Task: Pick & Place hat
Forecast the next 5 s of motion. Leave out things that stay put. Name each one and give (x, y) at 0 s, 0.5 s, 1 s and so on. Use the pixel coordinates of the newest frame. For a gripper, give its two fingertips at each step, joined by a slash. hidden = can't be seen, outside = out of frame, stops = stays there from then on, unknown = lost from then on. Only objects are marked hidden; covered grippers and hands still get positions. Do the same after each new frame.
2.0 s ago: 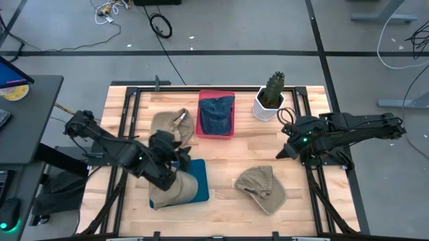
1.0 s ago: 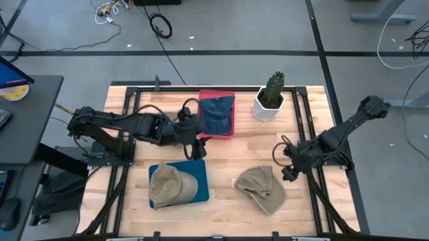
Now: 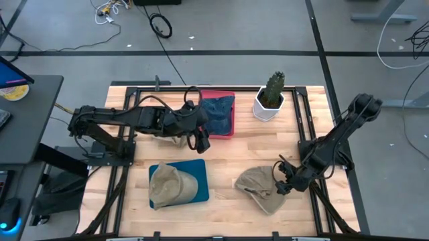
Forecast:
khaki baseball cap: (261, 189) (259, 187) (257, 185) (249, 150) (237, 135) (234, 136) (232, 135) (231, 129) (230, 123) stops
robot's left gripper: (212, 120)/(216, 130) (213, 119)/(217, 129) (213, 119)/(218, 128) (217, 117)/(224, 122) (219, 121)/(225, 123) (220, 117)/(224, 125) (216, 113)/(222, 114) (215, 129)/(222, 125) (219, 117)/(224, 110) (221, 107)/(225, 99) (218, 108)/(222, 100)
robot's right gripper: (278, 193)/(285, 190) (276, 196)/(276, 196) (277, 189)/(278, 189) (274, 153)/(274, 153) (265, 135)/(265, 135) (260, 136)/(260, 136) (260, 134)/(260, 134) (260, 127)/(261, 126) (260, 123)/(260, 123) stops

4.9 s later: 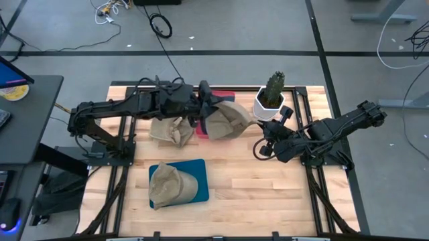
khaki baseball cap: (229, 120) (226, 120) (228, 120) (228, 126) (229, 131) (218, 154) (186, 171) (182, 175) (176, 183) stops
robot's left gripper: (219, 107)/(223, 99) (217, 105)/(222, 98) (224, 101)/(224, 101) (225, 99)/(225, 99) (225, 111)/(225, 111) (220, 144)/(220, 144) (201, 162)/(201, 162) (194, 168)/(194, 169) (189, 177)/(189, 177) (190, 179)/(190, 179) (176, 181)/(176, 181)
robot's right gripper: (258, 123)/(258, 122) (255, 123)/(255, 122) (254, 123)/(255, 123) (253, 132)/(256, 124) (269, 132)/(276, 121) (272, 149)/(275, 142) (266, 162)/(266, 161) (263, 163)/(263, 163) stops

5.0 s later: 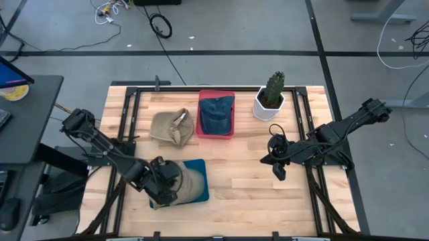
robot's left gripper: (176, 181)/(176, 181) (173, 184)/(173, 184) (168, 185)/(168, 185) (172, 190)/(173, 191) (171, 186)/(174, 193) (152, 171)/(158, 179) (156, 138)/(163, 141) (150, 110)/(157, 112) (162, 102)/(167, 105) (159, 102)/(163, 108) (161, 102)/(166, 110)

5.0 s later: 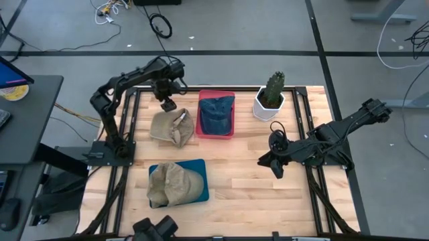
khaki baseball cap: (172, 128) (172, 128) (172, 128) (172, 128) (171, 123) (171, 118) (170, 114) (179, 83) (190, 91) (202, 130) (206, 152)
robot's left gripper: (161, 102)/(166, 110) (163, 106)/(167, 113) (166, 108)/(169, 114) (168, 109)/(172, 115) (161, 122)/(164, 126) (159, 124)/(160, 125) (157, 112)/(157, 112) (161, 88)/(162, 88) (179, 95)/(179, 95) (200, 116)/(200, 116) (207, 130)/(207, 131)
robot's right gripper: (258, 164)/(259, 160) (257, 164)/(258, 161) (254, 162)/(256, 159) (250, 165)/(251, 162) (250, 165)/(251, 162) (249, 165)/(251, 162) (250, 165)/(251, 162) (250, 165)/(251, 162) (252, 160)/(253, 157) (249, 154)/(249, 152) (258, 143)/(250, 142)

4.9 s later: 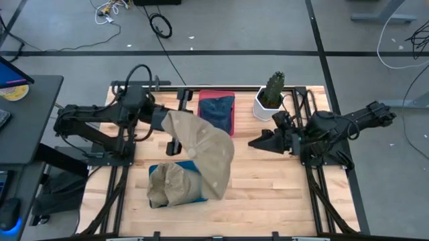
khaki baseball cap: (204, 151) (211, 159) (217, 162) (216, 164) (214, 166) (219, 151) (236, 133) (252, 117) (248, 118) (243, 112) (240, 111)
robot's left gripper: (208, 129)/(208, 129) (217, 134)/(217, 135) (224, 138)/(224, 139) (225, 140)/(225, 140) (227, 137)/(226, 140) (232, 122)/(228, 138) (227, 121)/(222, 138) (217, 122)/(211, 133) (220, 115)/(217, 119) (223, 119)/(220, 124) (223, 115)/(221, 119)
robot's right gripper: (254, 146)/(249, 145) (258, 142)/(245, 143) (253, 145)/(240, 147) (247, 143)/(240, 144) (245, 143)/(244, 143) (253, 138)/(253, 138) (267, 129)/(267, 129) (287, 114)/(286, 114) (278, 119)/(278, 119) (272, 115)/(272, 115) (270, 115)/(270, 115)

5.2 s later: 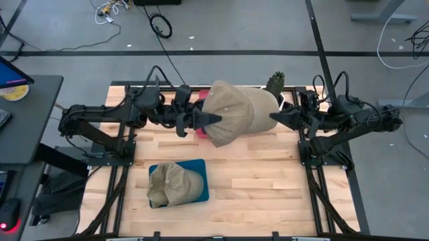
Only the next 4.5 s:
khaki baseball cap: (239, 112) (234, 127) (217, 153) (195, 166) (186, 172) (180, 176) (179, 178) (179, 180) stops
robot's left gripper: (222, 117)/(221, 118) (221, 120)/(221, 120) (217, 145)/(217, 145) (202, 162)/(202, 162) (194, 166)/(194, 166) (193, 172)/(193, 172) (195, 174)/(195, 174) (192, 174)/(193, 174) (193, 171)/(193, 171) (196, 175)/(196, 175)
robot's right gripper: (270, 115)/(270, 115) (271, 127)/(266, 123) (272, 135)/(270, 130) (272, 137)/(270, 132) (272, 138)/(270, 132) (270, 139)/(269, 133) stops

